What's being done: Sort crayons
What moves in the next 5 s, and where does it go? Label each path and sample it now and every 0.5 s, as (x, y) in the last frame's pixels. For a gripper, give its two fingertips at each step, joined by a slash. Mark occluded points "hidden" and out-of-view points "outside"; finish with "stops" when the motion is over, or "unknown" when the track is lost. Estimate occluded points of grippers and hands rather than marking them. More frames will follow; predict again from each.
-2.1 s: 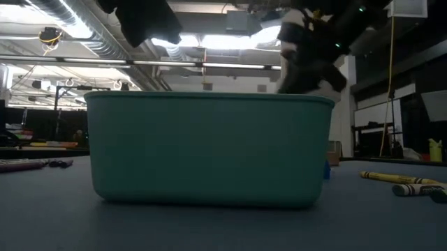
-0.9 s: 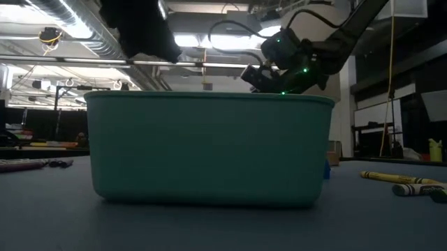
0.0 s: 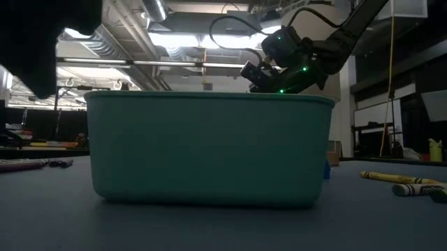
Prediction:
magenta crayon: (21, 167) (21, 167) (21, 167) (21, 167) (22, 167) (38, 156) (53, 145) hidden hidden hidden hidden
robot's left gripper: (46, 99)/(51, 93) (6, 111)/(15, 106) outside outside outside outside (22, 161)/(23, 161) (94, 124)/(94, 124) (147, 121)/(147, 121) (196, 104)/(197, 104) (197, 104)/(200, 102)
robot's right gripper: (227, 118)/(227, 116) (227, 118)/(228, 116) (227, 118)/(228, 116) (227, 118)/(228, 116) (227, 118)/(228, 116) (232, 107)/(233, 105) (254, 94)/(254, 92) (278, 101)/(276, 100) (295, 114)/(293, 113) (298, 121)/(296, 120) (310, 144)/(308, 141)

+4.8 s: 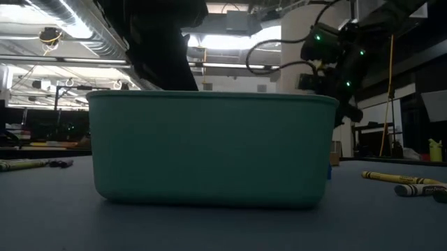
paper towel roll: (310, 78) (310, 78) (310, 78) (310, 78) (310, 78) (310, 78) (310, 78) (309, 78) (303, 78) (293, 79) (286, 80)
robot's left gripper: (197, 103)/(199, 102) (197, 104)/(200, 102) (197, 104)/(200, 102) (197, 104)/(200, 102) (197, 104)/(200, 102) (197, 103)/(200, 102) (195, 78)/(198, 74) (158, 70)/(158, 67) (122, 85)/(123, 85) (128, 83)/(129, 83) (131, 83)/(132, 82)
robot's right gripper: (306, 138)/(304, 136) (311, 146)/(309, 143) (310, 147)/(309, 145) (312, 160)/(311, 159) (314, 166)/(312, 164) (314, 166)/(313, 165) (312, 164)/(312, 163) (282, 127)/(282, 127) (262, 108)/(262, 108) (263, 129)/(263, 129) (260, 127)/(260, 127)

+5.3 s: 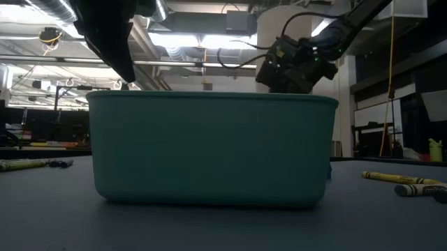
dark violet crayon: (66, 164) (66, 164) (66, 164) (66, 164) (66, 164) (64, 164) (60, 164) (52, 164) (42, 163) stops
robot's left gripper: (132, 82)/(133, 81) (134, 81)/(136, 80) (135, 81)/(137, 80) (109, 88)/(114, 88) (105, 90)/(112, 90) (78, 118)/(86, 119) (65, 158)/(74, 160) (64, 168)/(73, 169) (67, 169)/(70, 169) (91, 157)/(93, 157) (139, 115)/(140, 115)
robot's right gripper: (255, 121)/(255, 121) (231, 101)/(231, 101) (223, 111)/(223, 111) (223, 113)/(223, 113) (223, 114)/(223, 113) (225, 117)/(225, 116) (226, 118)/(226, 118) (226, 118)/(226, 118) (234, 101)/(234, 101) (265, 71)/(261, 77) (290, 67)/(283, 74)

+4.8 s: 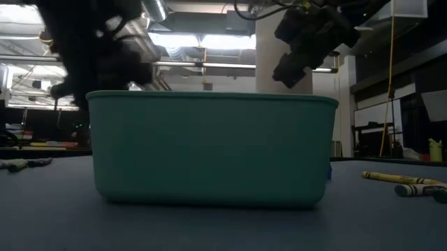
purple crayon: hidden hidden (205, 68) (219, 90) (220, 98) hidden hidden hidden hidden hidden hidden
white-wrapped crayon: (423, 190) (423, 190) (423, 190) (423, 190) (423, 190) (423, 190) (423, 190) (423, 190) (423, 190) (423, 190) (406, 151)
robot's left gripper: (117, 136)/(118, 136) (187, 81)/(189, 80) (217, 64)/(218, 63) (229, 94)/(230, 93) (228, 98)/(229, 97) (226, 100)/(229, 98) (227, 100)/(230, 98) (228, 100)/(231, 98) (228, 100)/(231, 98) (224, 86)/(227, 82) (208, 43)/(209, 36)
robot's right gripper: (280, 65)/(275, 73) (314, 64)/(304, 72) (349, 82)/(336, 88) (388, 107)/(373, 110) outside/(422, 119) outside/(423, 101) outside/(416, 124) outside/(421, 168) outside/(420, 194) (438, 197)/(437, 197) (415, 150)/(414, 149)

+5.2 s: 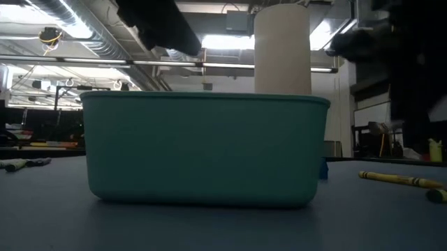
robot's left gripper: (199, 53)/(199, 46) (196, 57)/(196, 51) (196, 57)/(196, 51) (195, 58)/(195, 52) (171, 81)/(172, 77) (111, 108)/(115, 105) (72, 109)/(80, 106) (36, 120)/(47, 119) (21, 152)/(34, 155) outside/(9, 170) outside/(1, 171)
robot's right gripper: (398, 122)/(394, 122) (308, 99)/(306, 98) (249, 99)/(248, 98) (221, 99)/(221, 99) (220, 122)/(220, 121) stops

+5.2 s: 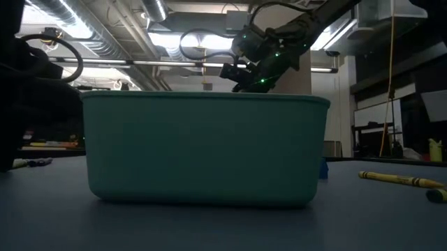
yellow-green crayon: (14, 165) (15, 165) (21, 165) (29, 164) (50, 153) hidden (171, 84) hidden hidden hidden hidden
dark violet crayon: (40, 162) (40, 162) (51, 162) (70, 160) (74, 160) (68, 161) (59, 162) stops
robot's left gripper: outside outside/(10, 173) (2, 171)/(14, 172) (8, 171)/(9, 171) (39, 158)/(40, 158) (87, 126)/(87, 126) (156, 88)/(156, 88) (192, 107)/(193, 107) (192, 112)/(193, 113) (193, 111)/(195, 113) (198, 110)/(200, 112)
robot's right gripper: (221, 122)/(221, 120) (226, 103)/(226, 102) (228, 98)/(228, 97) (239, 101)/(238, 99) (259, 67)/(257, 67) (275, 56)/(272, 57) (308, 72)/(303, 74) (319, 96)/(314, 97) (316, 127)/(311, 126) (303, 137)/(301, 134) (308, 152)/(306, 150)

